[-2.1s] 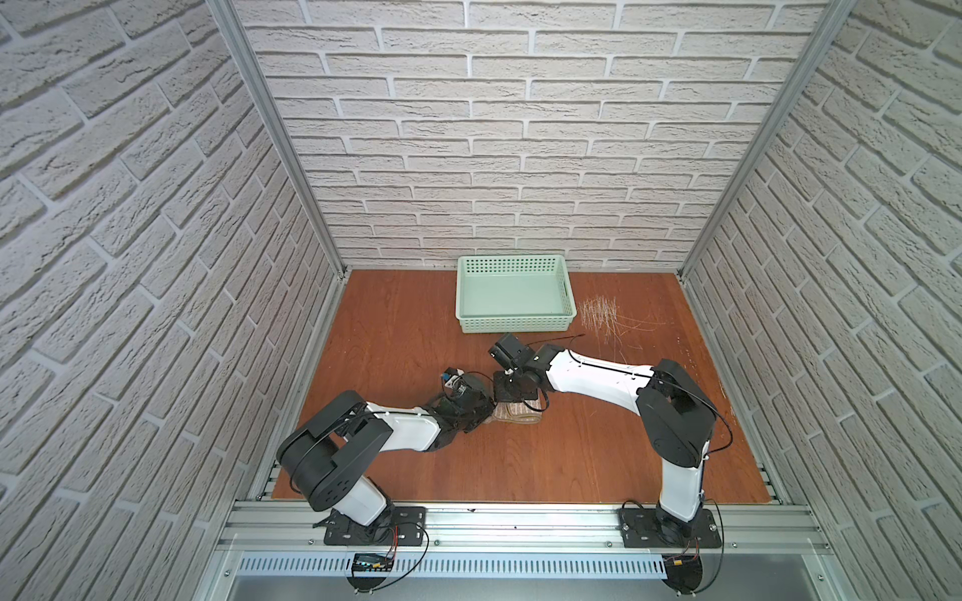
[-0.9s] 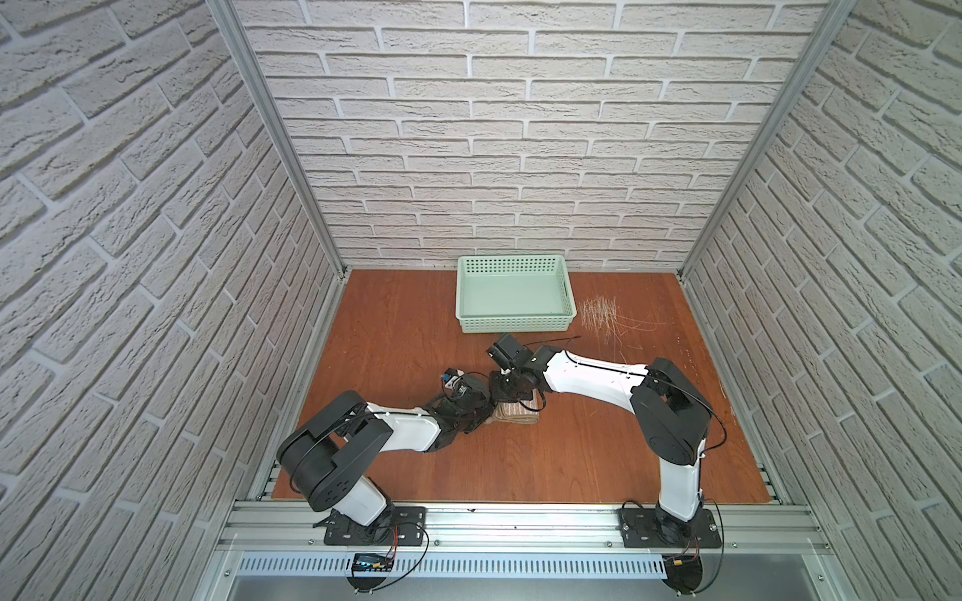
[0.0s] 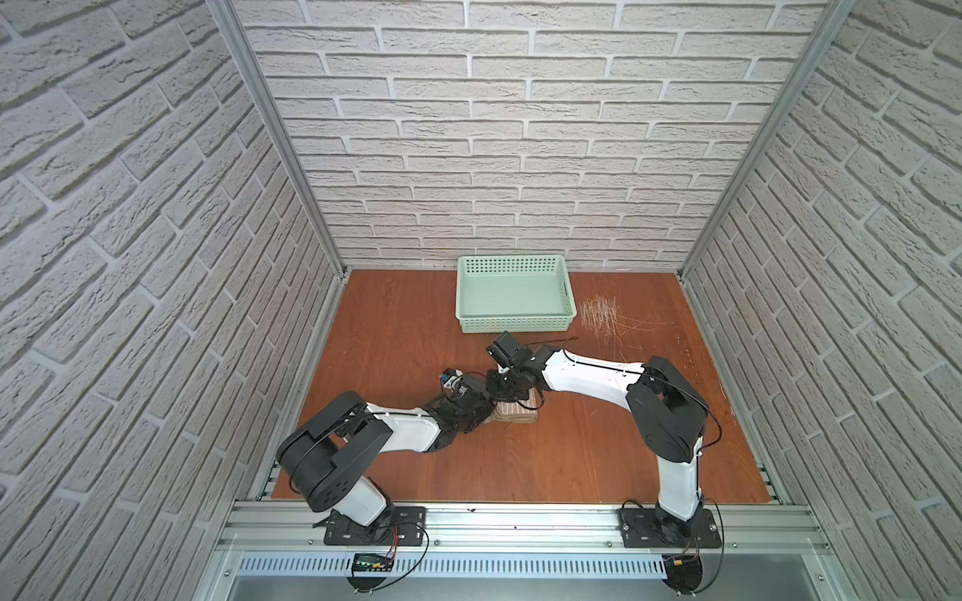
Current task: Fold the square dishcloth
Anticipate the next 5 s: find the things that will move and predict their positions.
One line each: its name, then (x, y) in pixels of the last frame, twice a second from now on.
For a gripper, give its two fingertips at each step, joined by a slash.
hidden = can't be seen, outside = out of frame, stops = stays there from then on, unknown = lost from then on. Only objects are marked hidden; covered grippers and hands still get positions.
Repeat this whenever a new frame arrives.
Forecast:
robot's left gripper: (490, 404)/(493, 402) (490, 407)/(493, 404) (482, 405)/(486, 401) (493, 384)/(498, 382) (502, 395)/(506, 393) (493, 402)/(497, 399) (496, 398)/(501, 395) (492, 386)/(497, 382) stops
robot's right gripper: (489, 396)/(493, 396) (490, 389)/(497, 389) (503, 377)/(508, 377) (529, 378)/(532, 378) (520, 385)/(522, 385) (522, 381)/(525, 382) (528, 377)/(530, 378) (508, 374)/(510, 375) (505, 388)/(507, 389) (506, 380)/(507, 380) (504, 375)/(506, 376)

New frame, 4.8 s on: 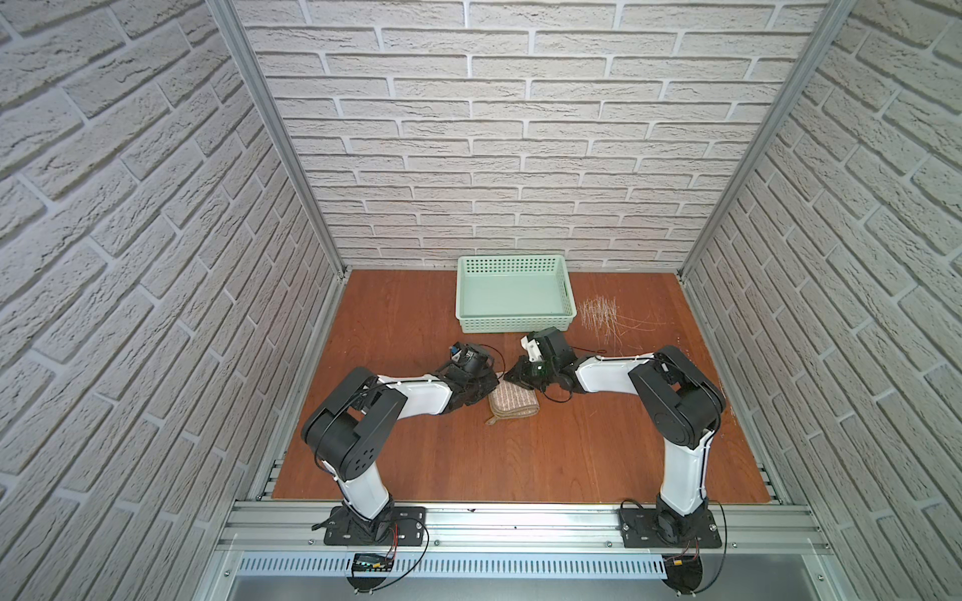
robot's left gripper: (491, 382)/(494, 380) (491, 382)/(494, 380) (491, 382)/(494, 380) (489, 380)/(492, 378) (486, 380)/(490, 378) (483, 378)/(487, 376) (487, 381)/(491, 379) (481, 370)/(488, 366) (419, 359)/(454, 342) (364, 372)/(405, 354) (347, 372)/(385, 355)
robot's right gripper: (504, 377)/(506, 378) (509, 368)/(510, 369) (517, 378)/(518, 379) (517, 392)/(518, 393) (515, 396)/(517, 398) (513, 397)/(515, 399) (511, 408)/(513, 409) (515, 377)/(522, 380) (578, 341)/(615, 349) (635, 342)/(677, 354) (651, 351)/(690, 366)

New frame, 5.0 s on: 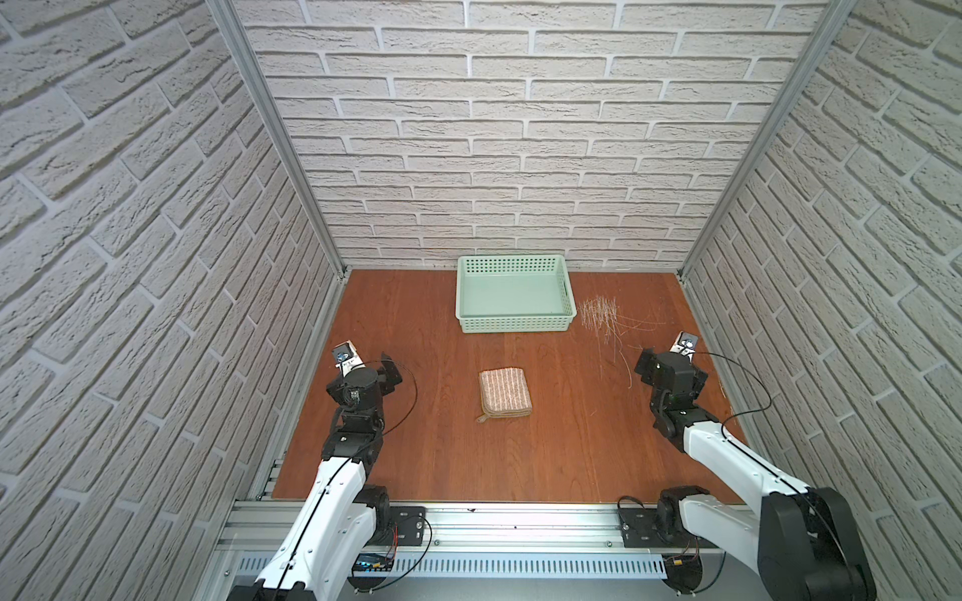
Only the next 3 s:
robot's left gripper: (347, 372)/(385, 355) (362, 366)/(400, 357) (371, 362)/(408, 355) stops
robot's right gripper: (651, 351)/(690, 366) (643, 348)/(680, 360) (621, 353)/(655, 357) stops

